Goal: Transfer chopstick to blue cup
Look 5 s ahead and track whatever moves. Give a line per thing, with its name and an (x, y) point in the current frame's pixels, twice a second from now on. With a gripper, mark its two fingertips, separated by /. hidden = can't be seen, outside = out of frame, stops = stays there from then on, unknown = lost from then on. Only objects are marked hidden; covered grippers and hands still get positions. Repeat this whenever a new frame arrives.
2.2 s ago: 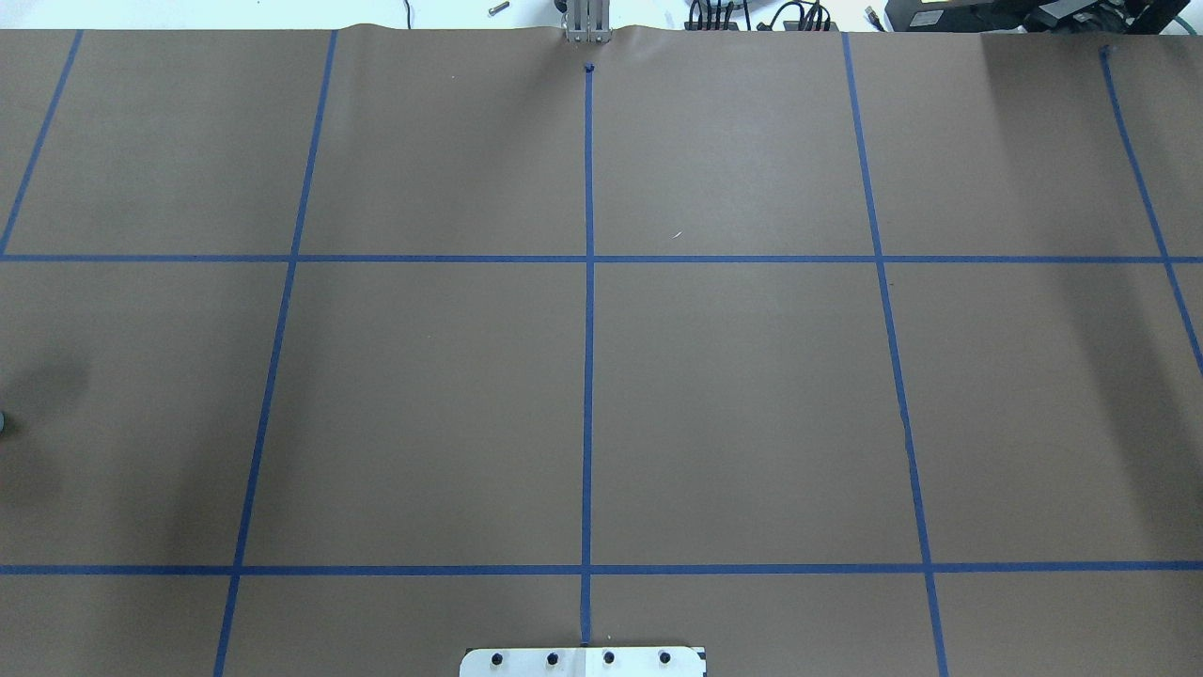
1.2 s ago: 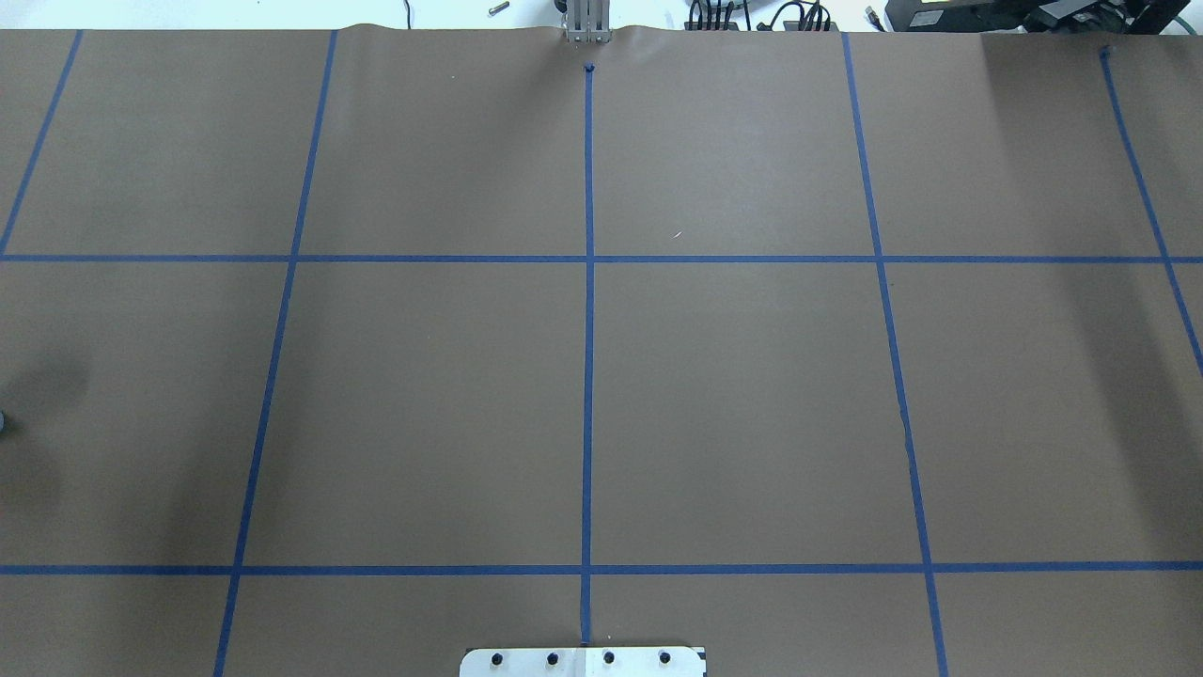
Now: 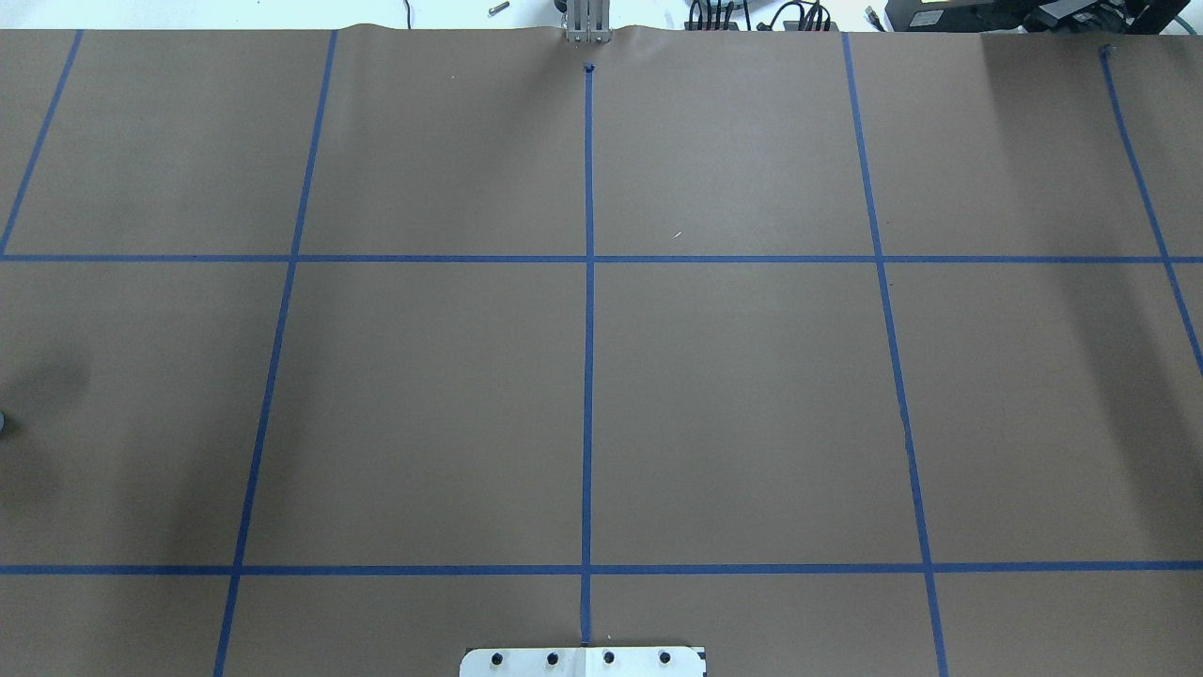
blue cup: (2, 423) (2, 423) (2, 423) (2, 423) (2, 423) (3, 418) (20, 361) (115, 229) (327, 168) (489, 208) (559, 256)
robot's left gripper: outside outside outside outside outside outside outside (69, 219)/(73, 218) (292, 157)/(296, 156) (477, 221)/(481, 220) (530, 266)/(533, 265)

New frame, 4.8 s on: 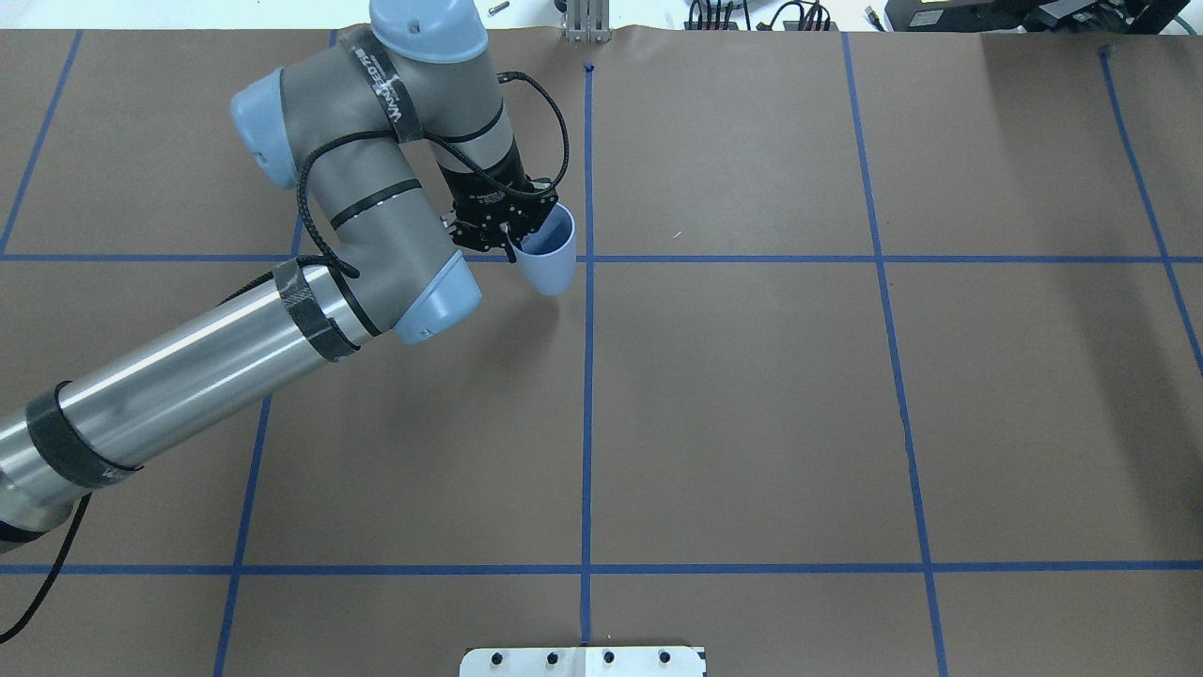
blue cup: (545, 248) (579, 268) (590, 284) stops
robot's left gripper: (516, 256)/(519, 255) (548, 274)/(551, 272) (556, 280)/(571, 274) (525, 254)/(593, 228) (471, 204)/(548, 179) (430, 178)/(509, 156) (345, 154)/(431, 140) (310, 150)/(398, 136) (299, 153)/(388, 139) (296, 149)/(387, 134) (293, 142)/(385, 126)

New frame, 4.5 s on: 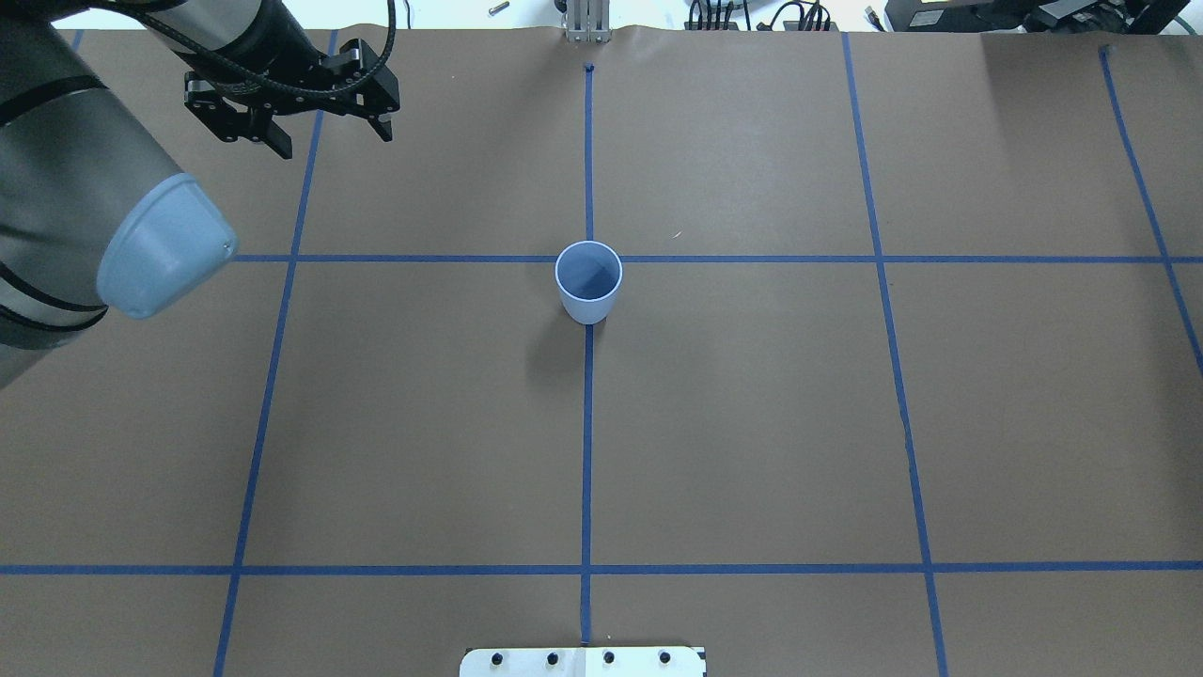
pink chopstick: hidden hidden hidden hidden hidden hidden (921, 55) (701, 143) (607, 243) (600, 260) (598, 275)
robot's left gripper: (295, 149)/(387, 133) (293, 142)/(385, 126) (297, 138)/(390, 121) (303, 135)/(396, 118) (298, 136)/(390, 118) (214, 107)/(307, 85) (78, 111)/(172, 96) outside/(63, 128) outside/(54, 136) outside/(58, 140) outside/(59, 143)
robot's right gripper: outside outside outside outside outside outside (954, 64)/(962, 70) (679, 161)/(688, 167) (597, 251)/(606, 255) (586, 272)/(595, 276) (588, 286)/(596, 290)

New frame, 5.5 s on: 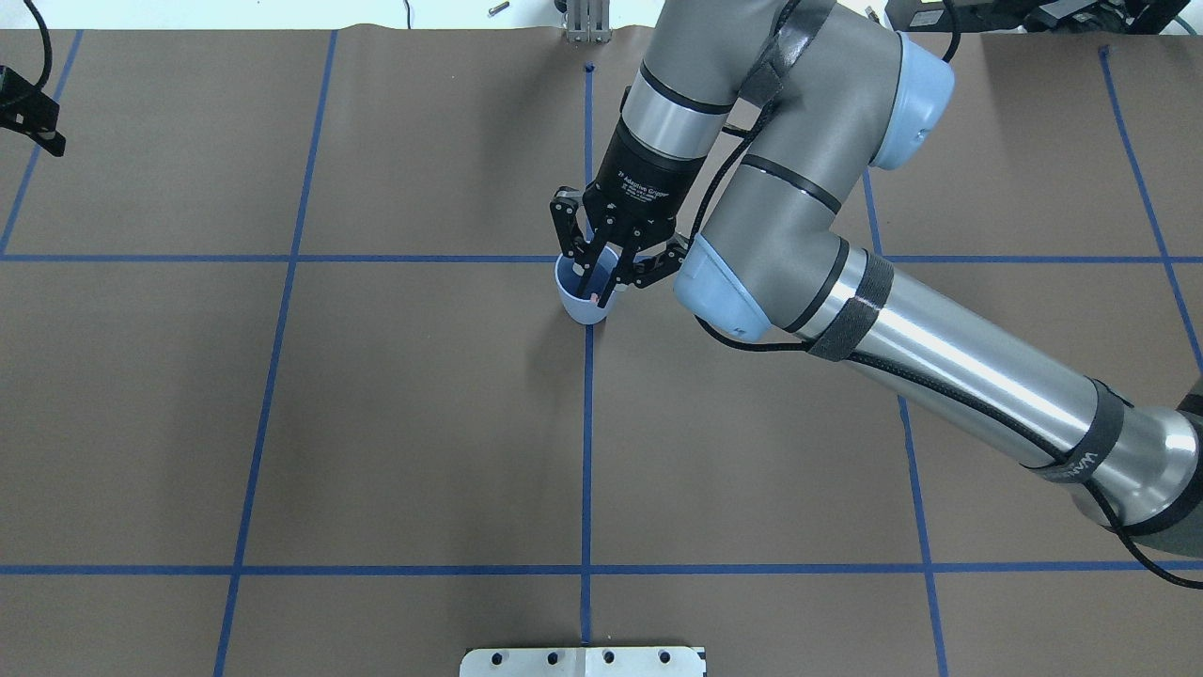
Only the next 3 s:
robot's left gripper: outside/(58, 148) outside/(57, 147) outside/(43, 138) outside outside outside outside
robot's right gripper: (583, 295)/(599, 302) (565, 262)/(633, 288) (743, 171)/(819, 188) (1079, 154)/(1154, 143) outside outside outside

